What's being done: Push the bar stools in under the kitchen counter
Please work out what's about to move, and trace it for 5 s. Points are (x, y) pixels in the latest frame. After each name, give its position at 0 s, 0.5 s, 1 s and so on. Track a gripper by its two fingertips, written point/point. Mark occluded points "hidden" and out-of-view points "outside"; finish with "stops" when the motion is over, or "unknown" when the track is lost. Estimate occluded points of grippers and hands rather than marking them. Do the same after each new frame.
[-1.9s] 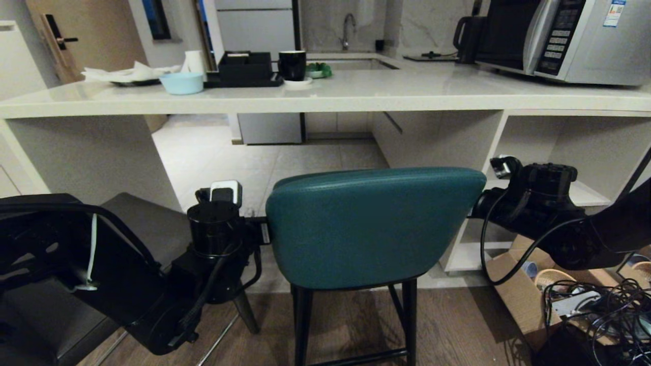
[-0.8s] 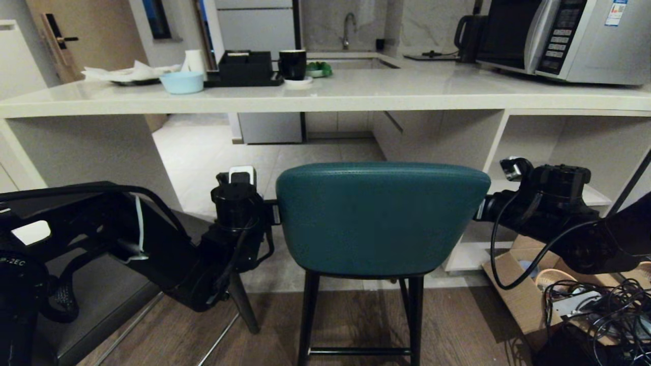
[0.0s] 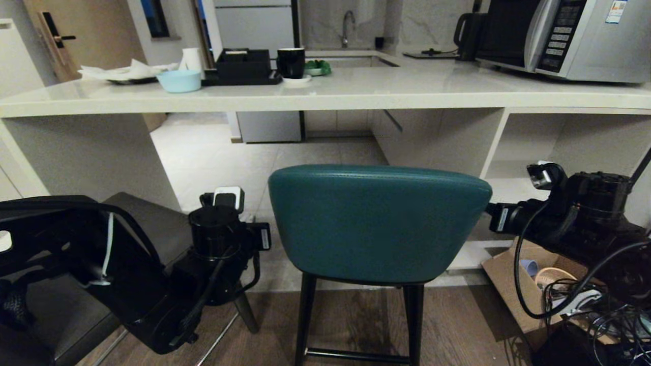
teal bar stool: (375, 260) (375, 260) (375, 260) (373, 260) (372, 259) (371, 258) (370, 255) (371, 254) (371, 254) (371, 254) (369, 247)
dark gray bar stool: (102, 285) (102, 285) (102, 285) (102, 285) (87, 301) (72, 319) (54, 344) (43, 355) (43, 356) (43, 356) (48, 350)
left gripper: (273, 221)/(273, 227) (262, 208)/(264, 213) (273, 205)/(275, 211) (276, 206)/(278, 212) (277, 207)/(279, 213) (277, 207)/(279, 213) (278, 206)/(280, 212) (272, 212)/(275, 217) (245, 233)/(250, 237) (162, 207)/(168, 211) (97, 198)/(103, 202)
right gripper: (481, 204)/(480, 210) (480, 213)/(478, 219) (465, 211)/(464, 218) (461, 211)/(460, 218) (459, 211)/(458, 217) (458, 210)/(457, 217) (454, 205)/(453, 211) (457, 205)/(456, 211) (497, 215)/(495, 221) (590, 231)/(589, 237) (646, 241)/(645, 247)

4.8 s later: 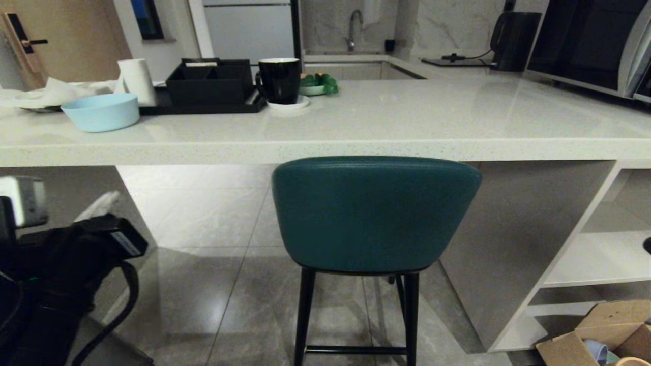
teal bar stool: (371, 254) (366, 236) (360, 219) (354, 200) (349, 185) (345, 174) (344, 167) (344, 167) (344, 167) (354, 168) (368, 169)
dark gray bar stool: (43, 356) (57, 341) (71, 326) (87, 306) (104, 287) (118, 272) (125, 263) (125, 263) (125, 263) (135, 263) (148, 263)
left gripper: (113, 191)/(119, 195) (74, 209)/(80, 213) (35, 227)/(41, 231) outside outside outside outside outside outside outside outside

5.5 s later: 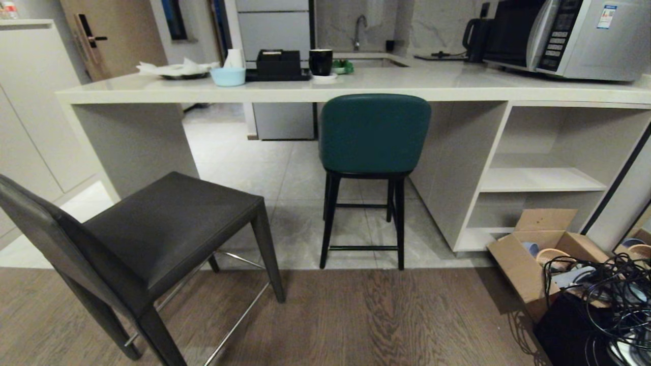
teal bar stool: (371, 169) (371, 169) (371, 170) (375, 176) (379, 178) (391, 178) (414, 178) (440, 178) (464, 178) (473, 178) (474, 178)
dark gray bar stool: (153, 263) (153, 263) (153, 265) (144, 274) (145, 278) (161, 280) (191, 280) (223, 279) (253, 277) (265, 276) (265, 276)

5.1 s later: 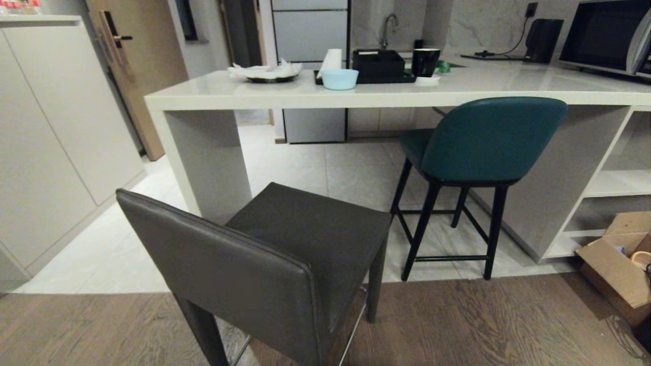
dark gray bar stool: (265, 276) (265, 276) (265, 276) (265, 276) (268, 275) (277, 274) (286, 272) (295, 270) (301, 267) stops
left gripper: outside (50, 277)/(56, 282) (117, 279)/(122, 285) (190, 281)/(193, 288) (252, 279)/(254, 287) (284, 263)/(286, 271) (317, 248)/(319, 255) (339, 233)/(342, 240) (321, 214)/(324, 221) (246, 184)/(250, 191) (191, 207)/(195, 213)
right gripper: outside outside outside outside outside outside outside (622, 301)/(619, 308) (620, 289)/(617, 297) (614, 246)/(611, 253) (548, 236)/(545, 243)

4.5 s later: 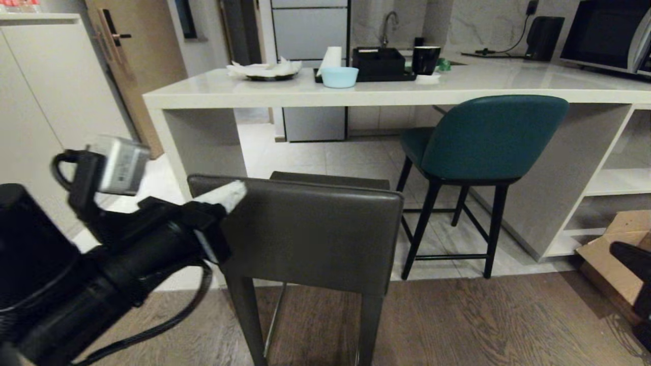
dark gray bar stool: (301, 267) (301, 267) (302, 268) (315, 268) (331, 267) stops
left gripper: (241, 182)/(245, 189) (188, 209)/(192, 215) (158, 226)/(162, 231) (162, 229)/(166, 234) (177, 223)/(181, 228) (199, 213)/(202, 218) (215, 203)/(217, 208) (226, 197)/(228, 202) (235, 197)/(237, 203) stops
right gripper: (613, 243)/(610, 250) (543, 235)/(540, 242) (501, 232)/(499, 239) (501, 237)/(499, 244) (495, 240)/(493, 248) (478, 234)/(476, 240) (455, 222)/(453, 228) (440, 223)/(439, 229) (421, 220)/(420, 226) (421, 217)/(420, 223) (420, 214)/(419, 220)

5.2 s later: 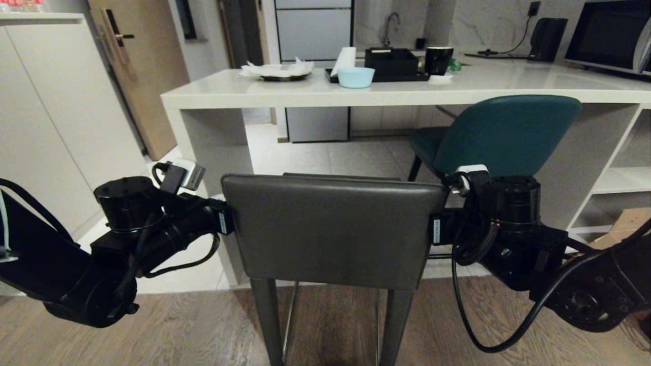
dark gray bar stool: (334, 268) (336, 270) (339, 271) (351, 280) (353, 284) (343, 282) (345, 280) (351, 280) (350, 275) (349, 270) (348, 265)
left gripper: (238, 195)/(240, 201) (240, 199)/(242, 205) (241, 202)/(243, 208) (251, 214)/(254, 220) (253, 222)/(255, 228) (243, 225)/(246, 231) (249, 222)/(251, 228) (263, 221)/(265, 227) (265, 211)/(267, 217) stops
right gripper: (420, 212)/(419, 219) (423, 214)/(422, 220) (425, 215)/(424, 221) (439, 223)/(438, 229) (439, 231)/(438, 237) (427, 226)/(426, 233) (427, 222)/(426, 228) (431, 223)/(430, 229) (427, 234)/(426, 240) (422, 234)/(421, 240) (418, 231)/(417, 237)

